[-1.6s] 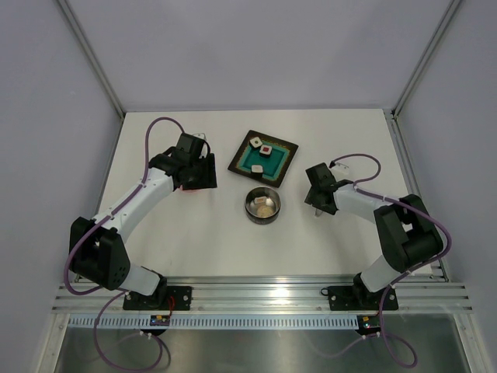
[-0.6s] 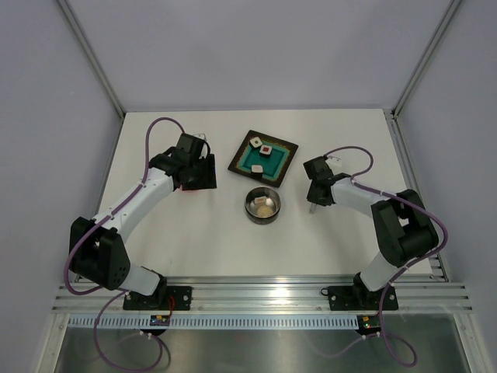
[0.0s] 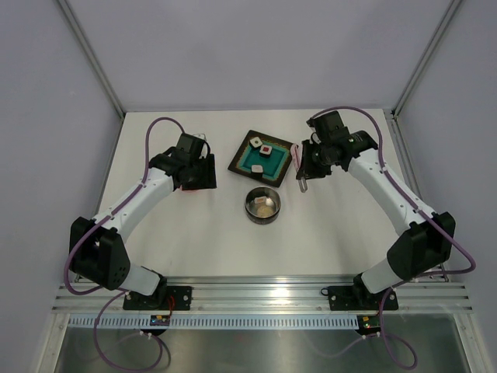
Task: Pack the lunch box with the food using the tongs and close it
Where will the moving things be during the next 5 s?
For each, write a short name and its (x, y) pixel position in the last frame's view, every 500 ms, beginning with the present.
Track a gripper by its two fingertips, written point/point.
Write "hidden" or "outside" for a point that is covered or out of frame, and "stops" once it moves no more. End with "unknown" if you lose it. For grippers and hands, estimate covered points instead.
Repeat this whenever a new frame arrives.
pink-tipped metal tongs: (299, 168) (294, 167) (289, 165) (278, 163) (275, 164) (273, 164) (271, 162) (269, 162) (270, 163) (272, 164) (276, 167)
robot's right gripper: (299, 177)/(302, 177) (294, 175)/(301, 175) (289, 171)/(297, 172) (278, 169)/(286, 168) (277, 173)/(284, 172) (275, 177)/(283, 175) (272, 173)/(280, 171) (270, 173)/(279, 170) (270, 171)/(278, 169) (274, 175)/(282, 173) (279, 172)/(286, 170)

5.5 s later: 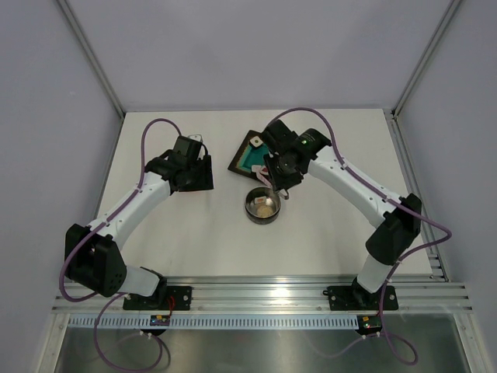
pink-tipped metal tongs: (273, 183) (280, 203) (276, 207) (275, 207) (274, 209) (273, 204) (274, 200) (274, 197) (274, 196) (273, 195) (272, 191)
sushi roll with red centre: (266, 172) (272, 193) (268, 198) (267, 199) (269, 203) (271, 206) (273, 207) (273, 207) (273, 207) (274, 205) (275, 202)
robot's right gripper: (276, 190)/(285, 188) (283, 209)/(291, 207) (279, 213)/(288, 210) (278, 214)/(287, 211) (277, 214)/(287, 211) (274, 207)/(284, 204) (274, 199)/(283, 196) (273, 197)/(280, 195) (270, 198)/(276, 196) (269, 198)/(275, 195) (271, 193)/(277, 191)

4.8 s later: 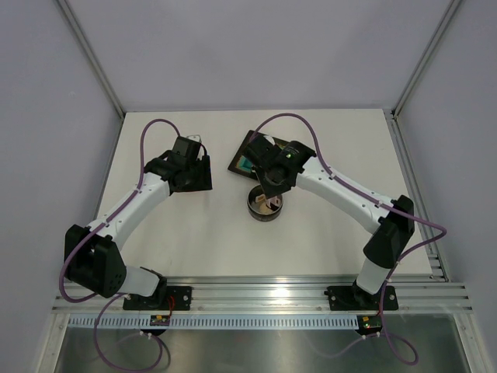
pink-tipped metal tongs: (273, 194) (272, 186) (275, 177) (278, 164) (268, 157) (272, 157) (297, 172) (320, 195) (317, 201) (316, 199) (313, 196)
robot's right gripper: (271, 194)/(277, 192) (270, 189)/(276, 187) (273, 180)/(280, 178) (277, 166)/(283, 165) (264, 162)/(270, 161) (263, 158)/(269, 158) (313, 166)/(320, 167) (319, 197)/(325, 199) (312, 204)/(322, 208) (307, 199)/(326, 206) (307, 195)/(320, 199)

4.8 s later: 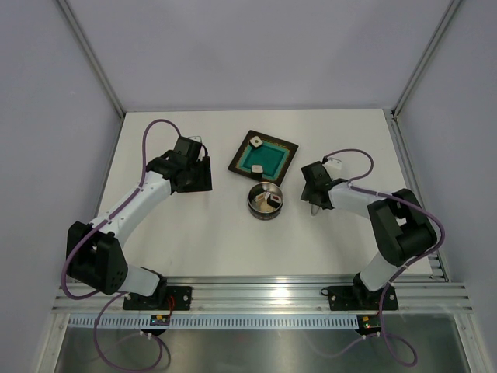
pink-tipped metal tongs: (316, 197) (308, 192) (308, 192) (307, 192) (307, 190) (307, 184) (290, 163) (281, 159) (274, 158) (268, 162) (264, 159)
robot's right gripper: (309, 196)/(325, 202) (301, 193)/(314, 195) (300, 193)/(315, 196) (299, 192)/(314, 196) (302, 193)/(307, 194) (304, 185)/(308, 185) (289, 169)/(294, 169) (281, 165)/(289, 163) (273, 165)/(283, 163) (270, 168)/(279, 165) (265, 165)/(274, 163)

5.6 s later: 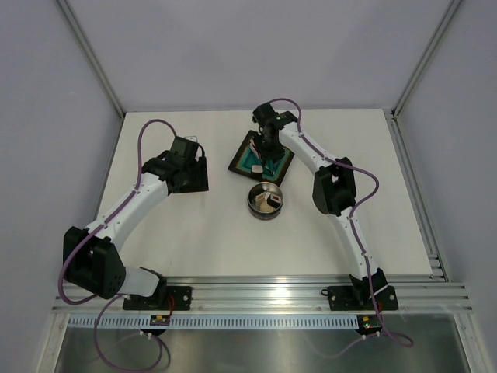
pink-tipped metal tongs: (262, 157) (261, 155) (264, 157) (270, 159) (276, 167) (273, 191) (271, 203) (272, 206) (272, 205) (285, 194) (319, 169)
sushi roll with green centre: (256, 143) (256, 143) (257, 145) (263, 147) (268, 155) (264, 178) (262, 193) stops
robot's right gripper: (263, 165)/(273, 162) (263, 163)/(272, 160) (265, 165)/(272, 163) (268, 152)/(276, 150) (278, 175)/(286, 173) (277, 199)/(285, 196) (274, 210)/(282, 207) (275, 212)/(283, 208) (273, 212)/(284, 208) (278, 205)/(282, 203) (316, 176)/(321, 176)

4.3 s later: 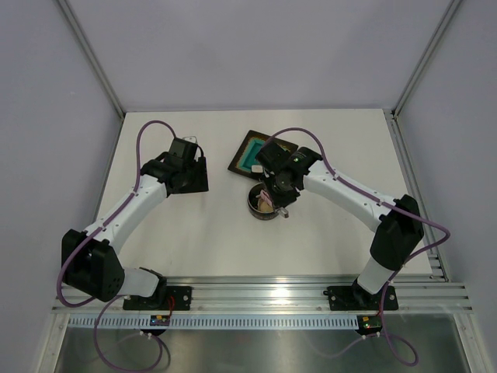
pink-tipped metal tongs: (273, 203) (307, 177) (326, 175) (335, 179) stops
round pink lid: (190, 177) (190, 177) (190, 177) (190, 177) (190, 177) (190, 177) (190, 177) (190, 177) (189, 179) (191, 184) (208, 189)
robot's left gripper: (189, 189)/(206, 187) (189, 190)/(205, 188) (189, 189)/(205, 188) (185, 189)/(201, 187) (175, 179)/(194, 175) (181, 172)/(198, 167) (186, 168)/(203, 163) (191, 172)/(202, 169) (199, 173)/(200, 173) (200, 176)/(200, 176) (216, 185)/(216, 185)
robot's right gripper: (276, 209)/(280, 207) (293, 186)/(297, 184) (330, 182)/(334, 183) (323, 181)/(342, 186) (322, 160)/(346, 168) (315, 158)/(339, 165) (309, 162)/(333, 169) (306, 165)/(330, 172) (306, 166)/(330, 173) stops

